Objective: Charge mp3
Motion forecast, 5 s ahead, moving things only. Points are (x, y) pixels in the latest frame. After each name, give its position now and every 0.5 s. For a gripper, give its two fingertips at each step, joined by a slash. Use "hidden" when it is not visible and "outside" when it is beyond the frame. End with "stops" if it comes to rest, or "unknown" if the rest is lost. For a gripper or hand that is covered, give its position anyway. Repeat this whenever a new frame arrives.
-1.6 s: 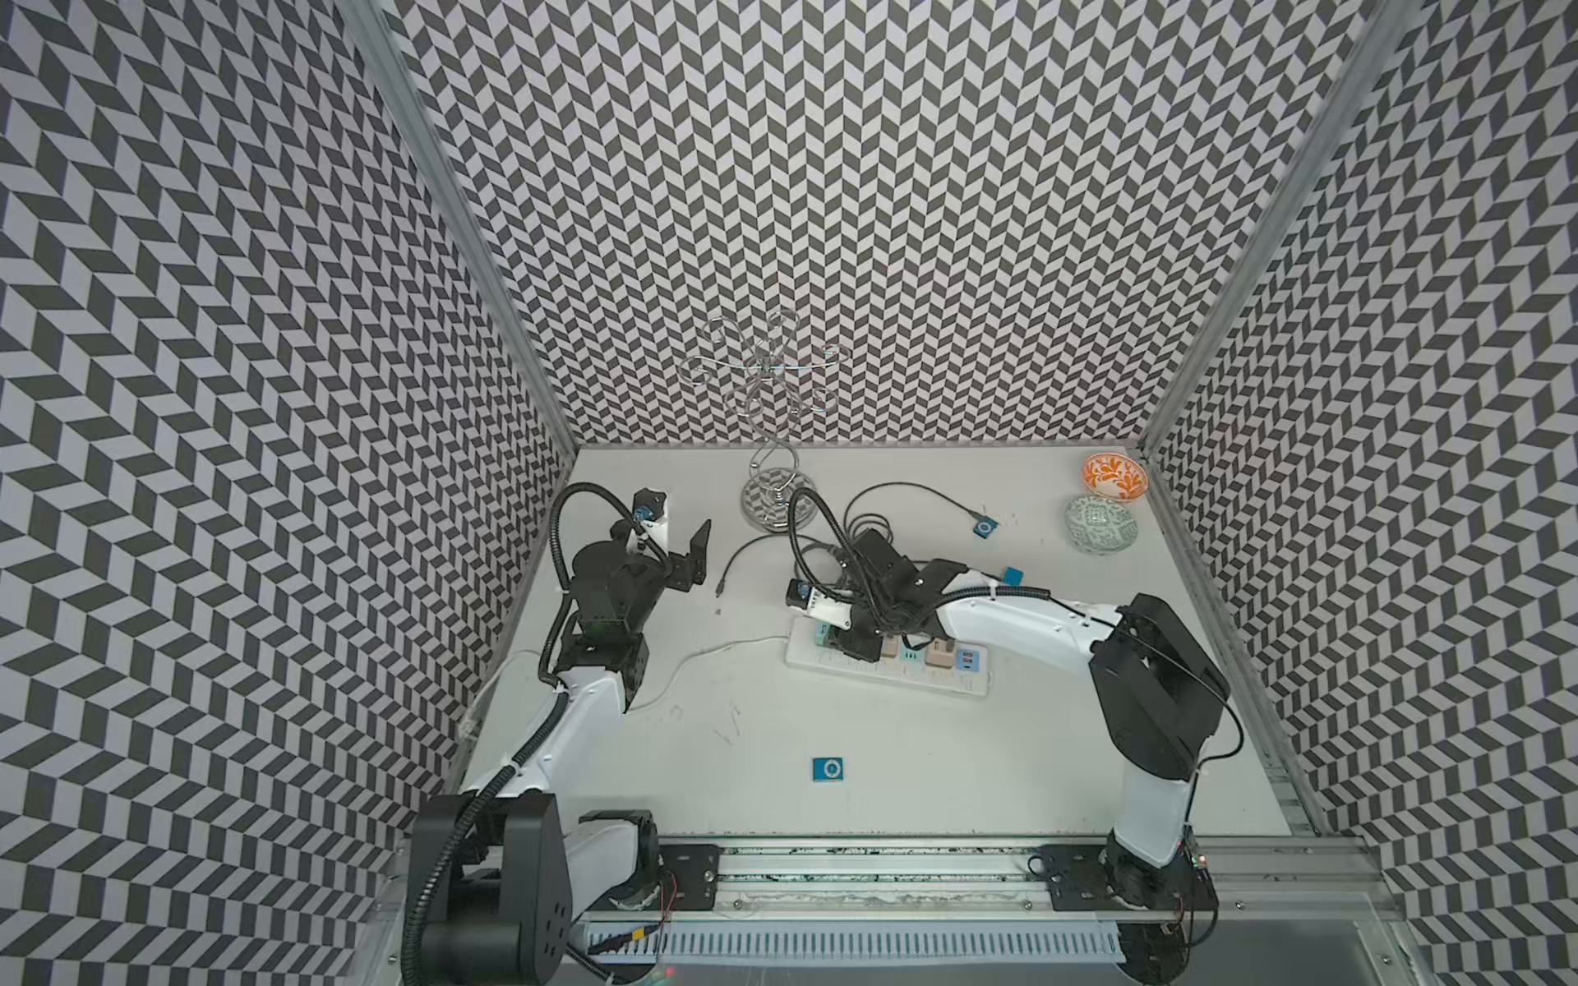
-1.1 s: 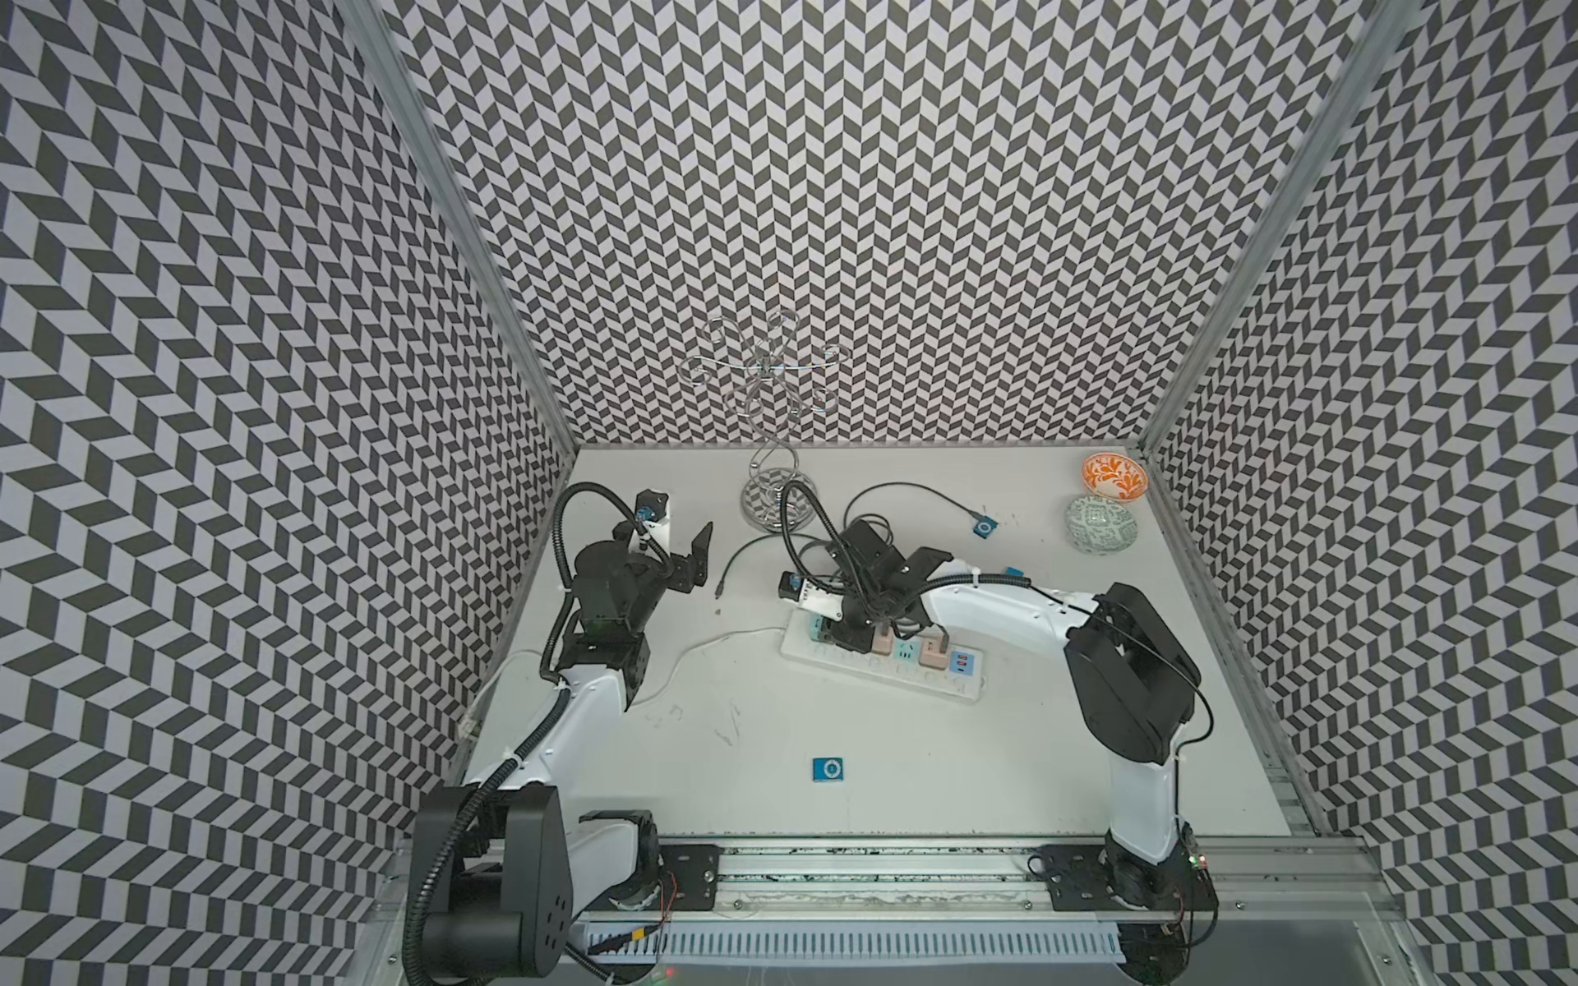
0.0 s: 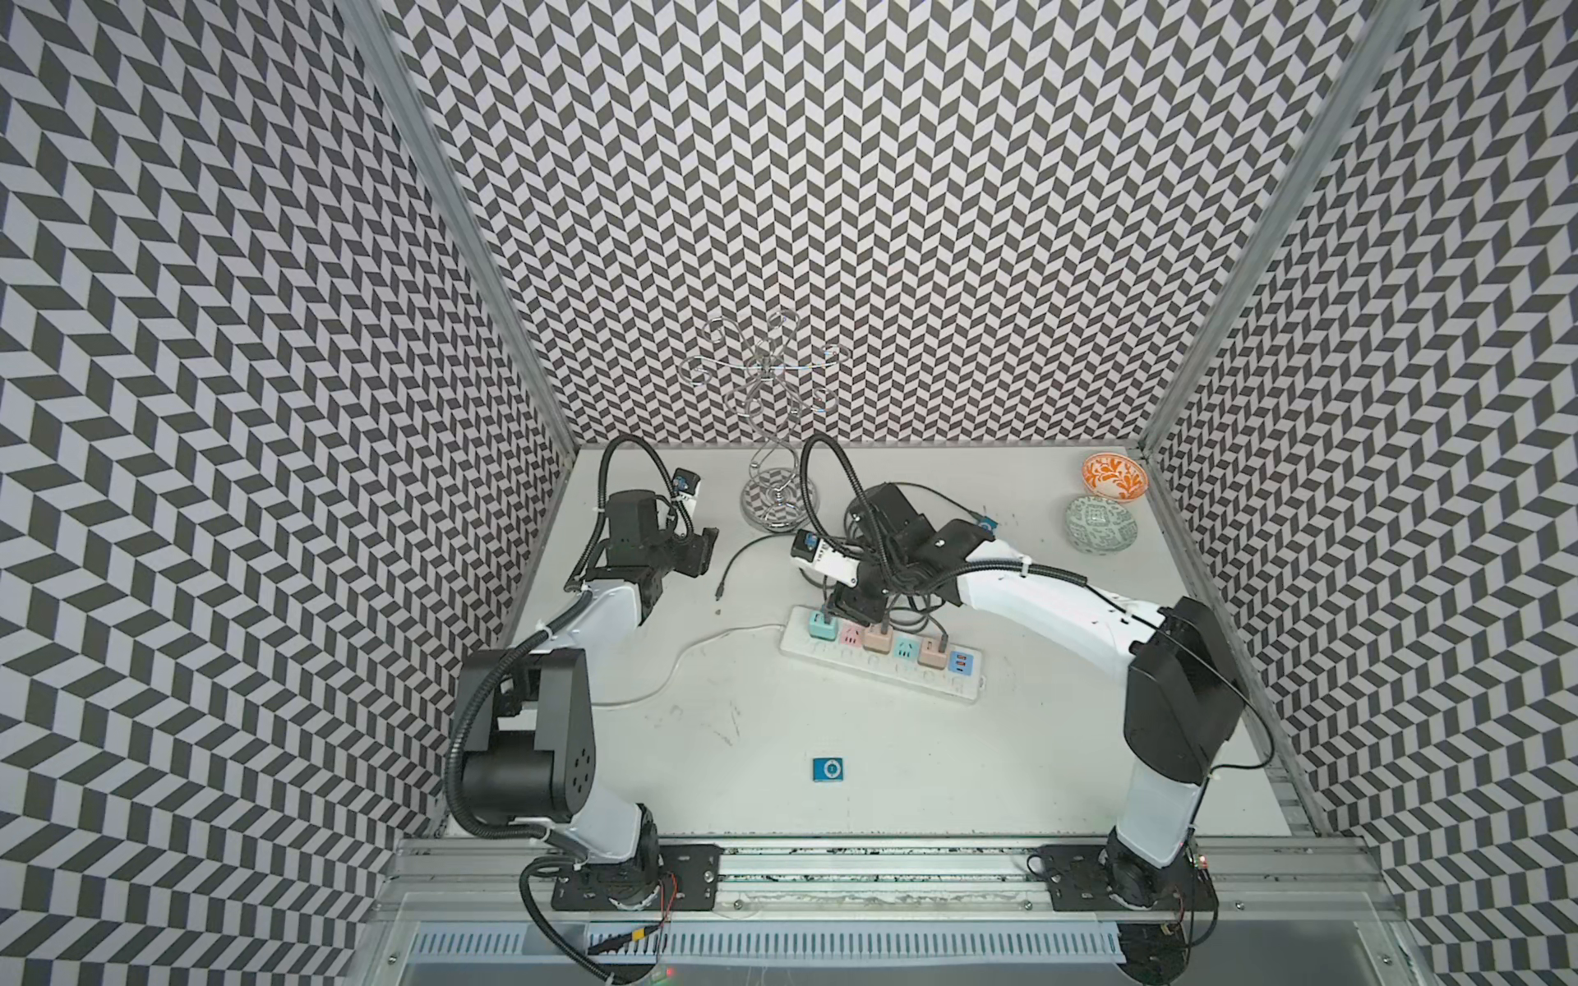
robot's left gripper: (681, 521)/(717, 534) (716, 565)/(742, 572) (717, 573)/(736, 577) (720, 583)/(725, 584) (713, 562)/(716, 562) (715, 539)/(717, 537) (746, 518)/(748, 516) (761, 520)/(763, 518) (770, 521)/(772, 519) (779, 524)/(781, 522) (772, 537)/(795, 503)
robot's right gripper: (823, 609)/(833, 574) (848, 587)/(864, 546) (856, 591)/(872, 552) (853, 586)/(871, 548) (831, 595)/(846, 563) (789, 585)/(803, 550) (766, 582)/(779, 547) (771, 558)/(783, 535) (771, 553)/(781, 535) (774, 540)/(780, 531) (783, 530)/(785, 528)

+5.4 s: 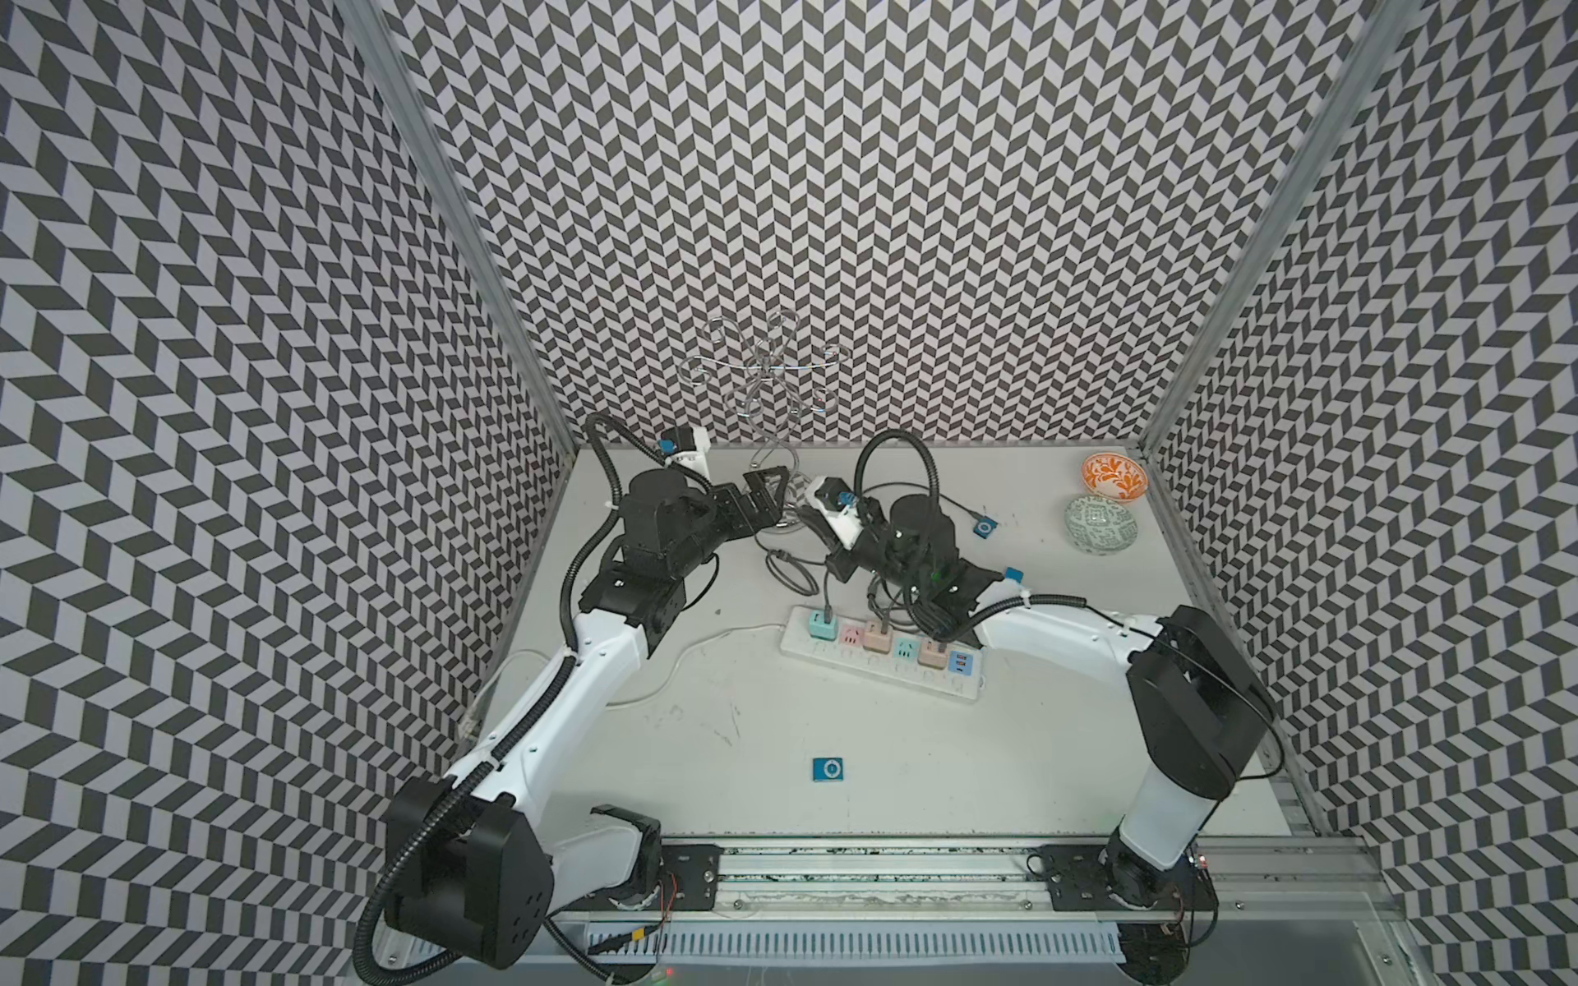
robot's left gripper: (733, 486)/(783, 471) (762, 496)/(799, 533) (813, 512)/(829, 549) (831, 504)/(843, 541) (843, 515)/(851, 540) (845, 503)/(856, 528) (856, 504)/(863, 521) (858, 511)/(861, 517) (848, 507)/(849, 512) (803, 538)/(805, 542) (788, 542)/(791, 546)
robot's right gripper: (801, 512)/(803, 510) (850, 499)/(851, 498) (863, 506)/(864, 505) (861, 510)/(862, 510) (860, 509)/(860, 508) (860, 512)/(860, 511) (858, 514)/(858, 514) (860, 517)/(860, 514) (885, 509)/(894, 492) (882, 616)/(894, 581) (856, 787)/(856, 741)

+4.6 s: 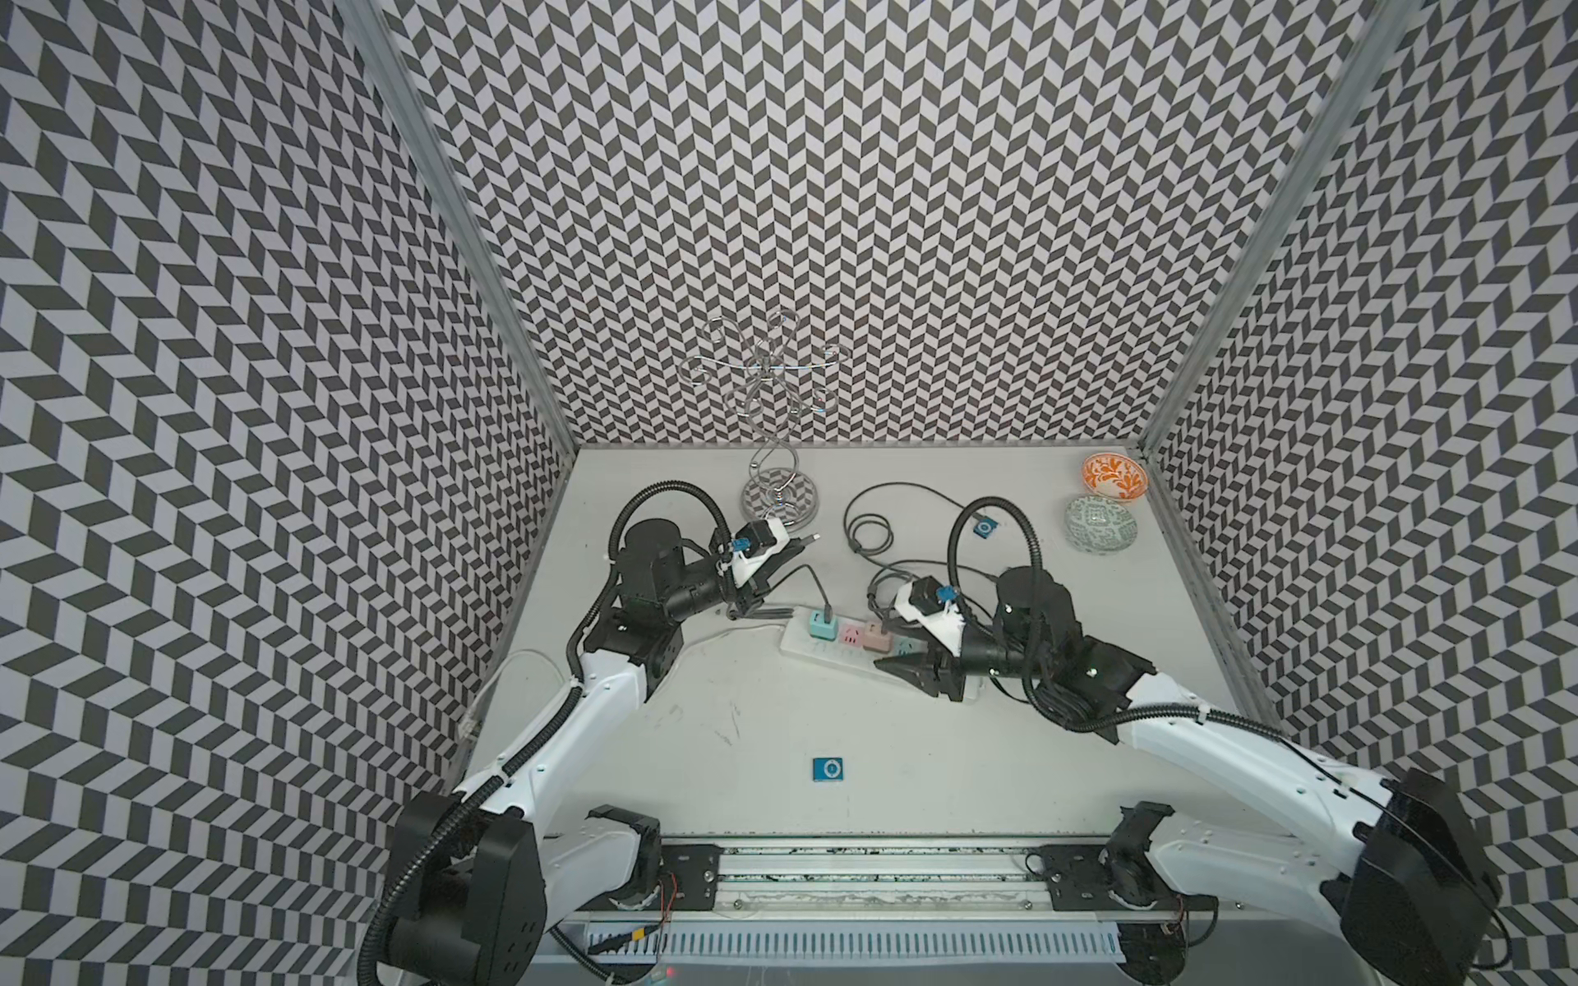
blue mp3 player: (828, 769) (828, 769) (828, 769) (828, 755) (830, 736) (833, 735) (831, 737) (843, 675) (905, 560) stops
dark grey charging cable: (782, 589) (777, 592) (772, 594) (772, 594) (772, 594) (772, 594) (772, 594) (774, 594) (786, 604) (799, 619) (801, 619)
robot's left gripper: (800, 542)/(802, 547) (786, 542)/(789, 546) (781, 540)/(784, 543) (780, 539)/(783, 543) (780, 539)/(783, 543) (782, 542)/(784, 546) (781, 543)/(784, 546) (786, 545)/(790, 549) (826, 562)/(829, 567) (866, 578)/(869, 583) (867, 568)/(870, 573)
robot's right gripper: (876, 662)/(883, 629) (850, 802)/(848, 754) (830, 793)/(834, 745) (824, 763)/(835, 727) (827, 747)/(845, 717) (830, 751)/(842, 728) (833, 752)/(840, 736) (843, 688)/(853, 675) (900, 575)/(912, 566) stops

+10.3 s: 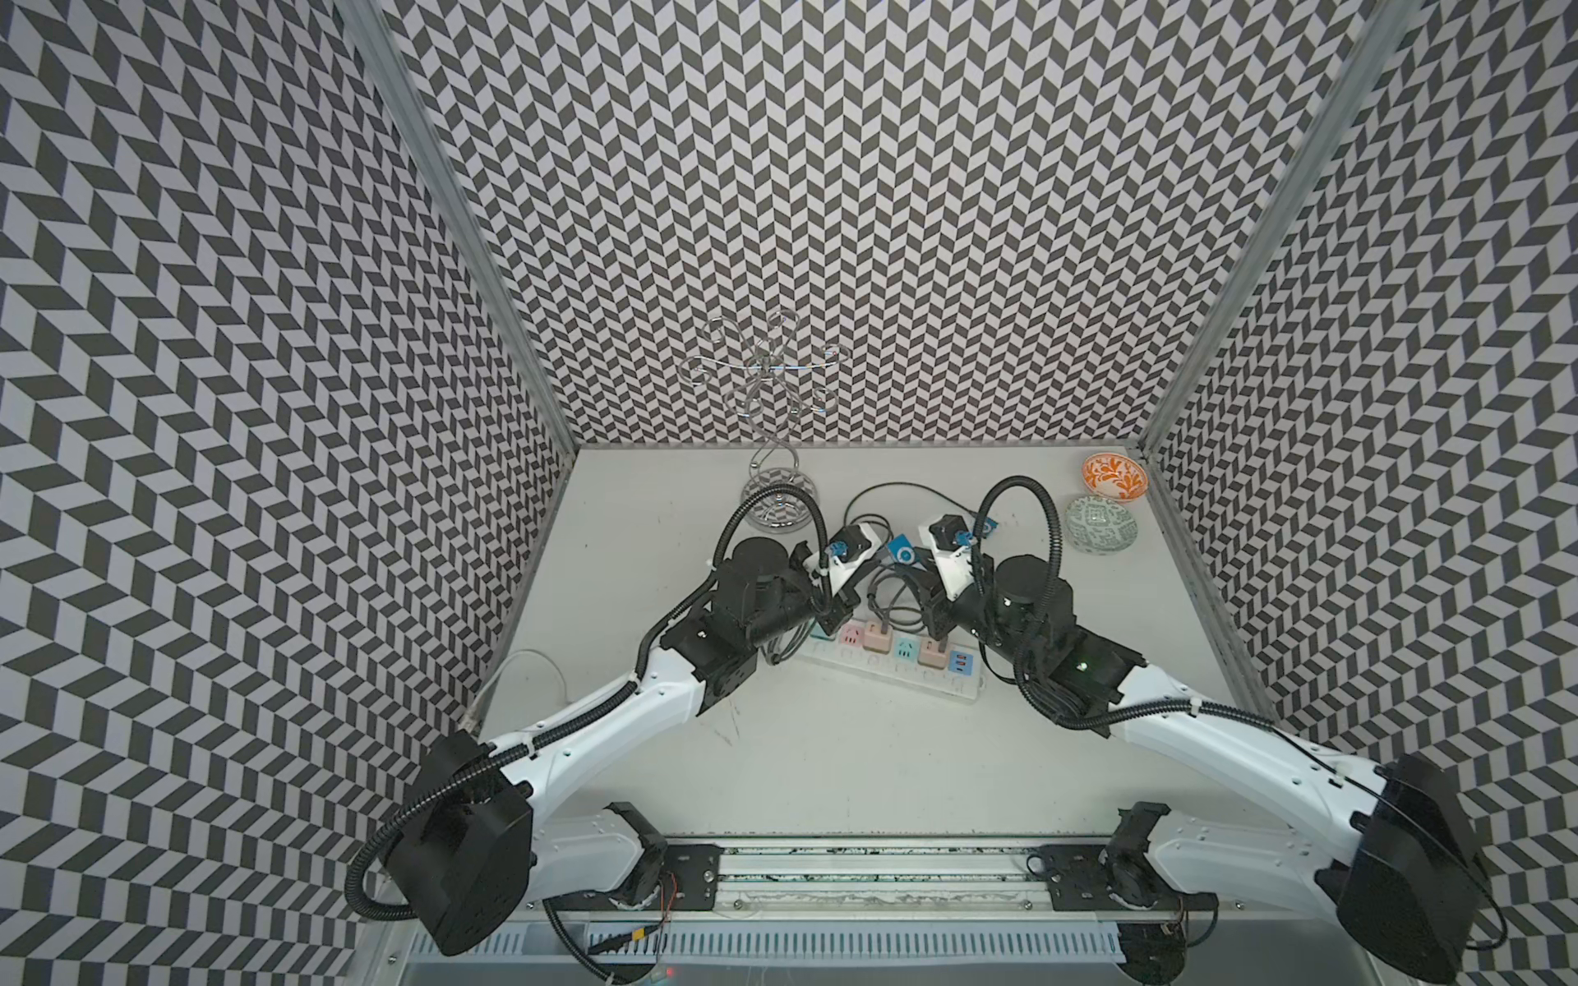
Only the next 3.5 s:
blue mp3 player: (902, 552) (843, 559) (822, 610) (824, 707) (829, 716) stops
dark grey charging cable: (804, 619) (781, 622) (771, 637) (766, 664) stops
robot's left gripper: (875, 556)/(878, 560) (804, 515)/(835, 546) (731, 506)/(784, 541) (716, 510)/(772, 537) (708, 512)/(765, 534) (704, 506)/(760, 525) (645, 516)/(706, 518) (637, 576)/(697, 574)
robot's right gripper: (892, 568)/(904, 558) (828, 557)/(840, 547) (816, 634)/(826, 623) (823, 716)/(831, 705) (821, 724)/(833, 705) (809, 700)/(831, 661) (921, 509)/(975, 485) (1039, 570)/(1100, 574)

